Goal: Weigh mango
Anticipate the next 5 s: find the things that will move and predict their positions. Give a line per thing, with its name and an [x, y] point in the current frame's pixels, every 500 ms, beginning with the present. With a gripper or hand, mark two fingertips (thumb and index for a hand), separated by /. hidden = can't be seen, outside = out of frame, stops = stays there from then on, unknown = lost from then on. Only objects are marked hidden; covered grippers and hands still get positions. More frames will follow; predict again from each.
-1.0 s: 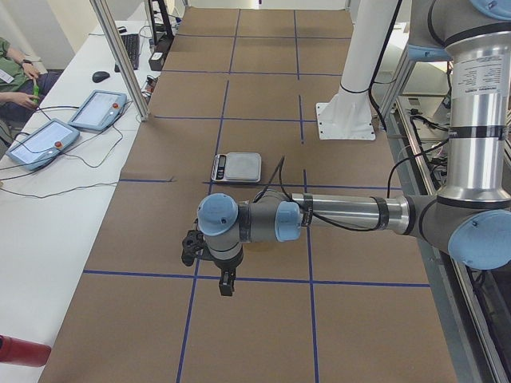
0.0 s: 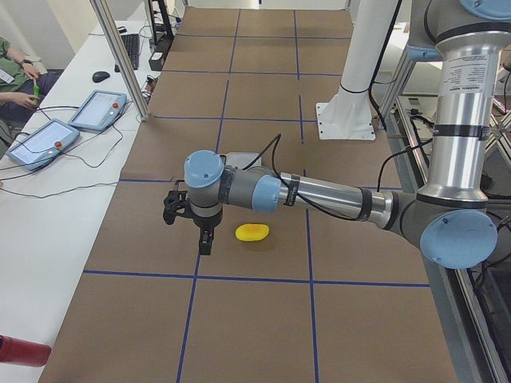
yellow mango: [252, 232] [252, 232] [252, 232] [252, 232] [254, 225] [255, 215] [254, 188] [235, 164] [230, 156] [236, 159] [236, 162]
black robot gripper: [204, 255]/[206, 247] [225, 246]/[227, 238] [239, 246]/[240, 236] [252, 246]/[252, 233] [256, 238]/[256, 226] [258, 226]/[258, 215] [255, 199]/[255, 189] [237, 174]/[237, 165] [231, 165]/[232, 156] [236, 168]/[236, 159] [231, 166]/[231, 157]
human hand on the left: [38, 97]/[38, 105] [38, 97]/[37, 104] [38, 97]/[37, 103] [37, 96]/[37, 102] [37, 95]/[38, 102] [37, 94]/[38, 101] [37, 93]/[37, 98] [34, 88]/[35, 93] [34, 87]/[36, 91] [36, 89]/[39, 94] [36, 89]/[40, 94]

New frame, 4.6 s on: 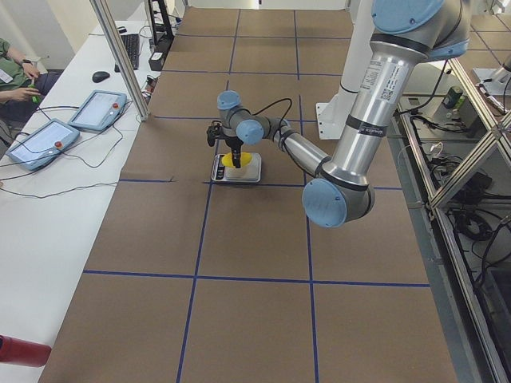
black robot gripper: [237, 168]/[237, 160] [230, 166]/[231, 157] [223, 163]/[224, 155] [210, 184]/[208, 177] [193, 215]/[188, 209] [202, 256]/[203, 251] [210, 288]/[215, 283] [216, 294]/[219, 288] stops

